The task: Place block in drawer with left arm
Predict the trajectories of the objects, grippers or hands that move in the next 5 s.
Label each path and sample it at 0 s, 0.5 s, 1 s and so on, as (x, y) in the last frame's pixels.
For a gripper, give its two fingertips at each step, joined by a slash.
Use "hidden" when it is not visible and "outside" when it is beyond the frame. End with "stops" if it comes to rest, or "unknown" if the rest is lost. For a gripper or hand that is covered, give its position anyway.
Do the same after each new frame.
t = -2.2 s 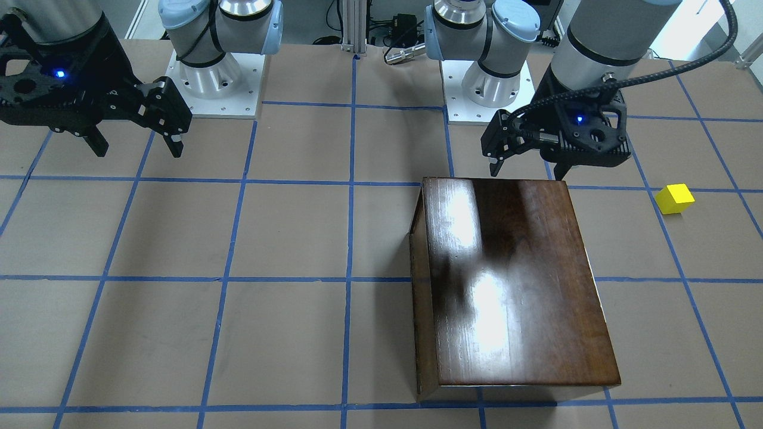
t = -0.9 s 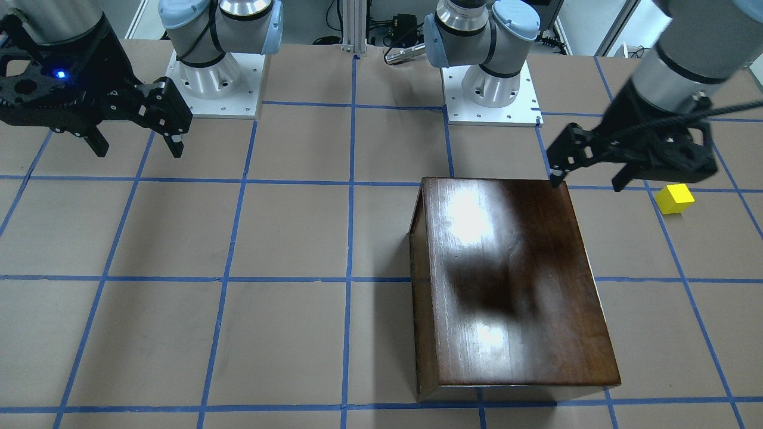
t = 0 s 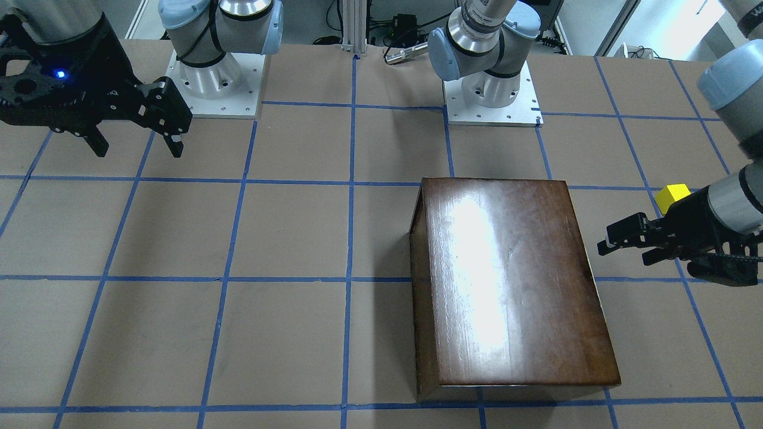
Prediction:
wooden drawer with white handle: hidden hidden hidden hidden hidden hidden hidden hidden (559, 284) (565, 284) (578, 284)
robot's left gripper: (640, 259)/(599, 250) (621, 270)/(585, 261) (623, 273)/(587, 265) (620, 278)/(586, 271) (617, 281)/(584, 273) (610, 284)/(578, 277) (608, 286)/(576, 279) (612, 287)/(580, 279) (624, 286)/(589, 278) (630, 285)/(595, 278) (641, 283)/(606, 276)

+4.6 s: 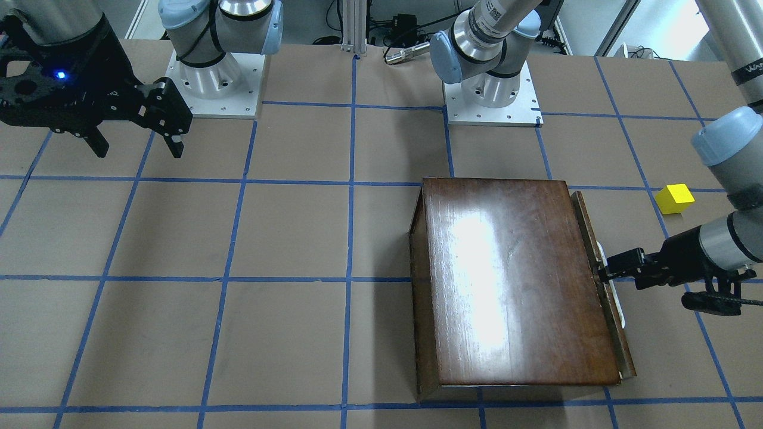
wooden drawer with white handle: (566, 284) (580, 284) (592, 284) (603, 284) (609, 284) stops
robot's left gripper: (632, 285)/(597, 277) (644, 282)/(610, 276) (656, 279)/(623, 273) (664, 276)/(631, 271) (670, 274)/(638, 268) (676, 272)/(644, 267) (699, 247)/(663, 237) (713, 209)/(678, 187) (716, 195)/(685, 167) (709, 205)/(681, 176) (693, 211)/(673, 181)

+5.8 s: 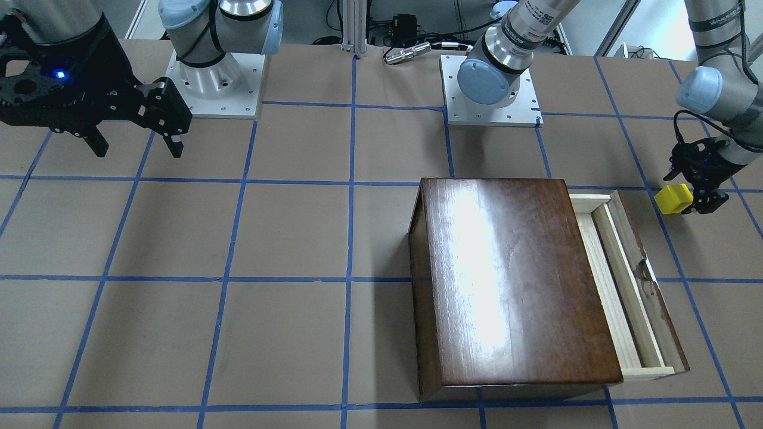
yellow block: (675, 199) (676, 198) (676, 197) (682, 194) (710, 184) (717, 184) (662, 209) (641, 236) (626, 257) (619, 259) (613, 262)
robot's left gripper: (682, 213)/(665, 183) (675, 212)/(665, 190) (673, 211)/(665, 193) (681, 207)/(672, 189) (722, 196)/(712, 176) (726, 198)/(715, 173) (663, 226)/(653, 199) (642, 252)/(633, 225) (624, 277)/(617, 249) (616, 282)/(610, 254) (608, 280)/(600, 253)

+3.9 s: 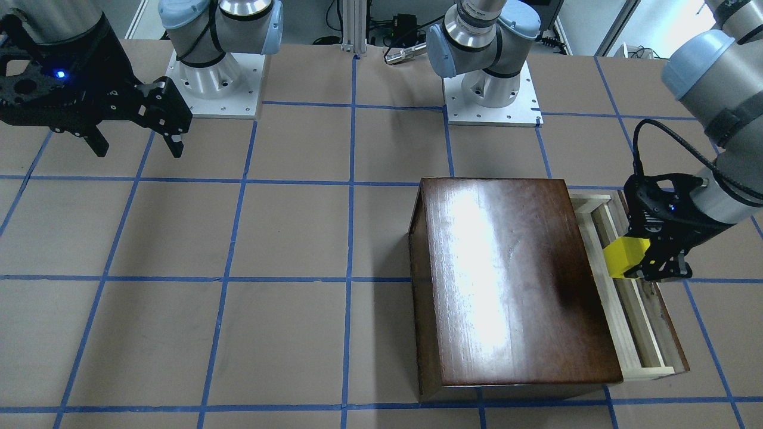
yellow block: (627, 256) (621, 259) (615, 261) (609, 264) stops
robot's left gripper: (629, 272)/(621, 245) (617, 281)/(611, 254) (610, 281)/(603, 254) (604, 281)/(597, 254) (611, 284)/(598, 244) (624, 253)/(600, 209) (608, 225)/(566, 182) (574, 212)/(522, 176) (566, 202)/(507, 182) (564, 179)/(503, 175) (557, 153)/(497, 151)

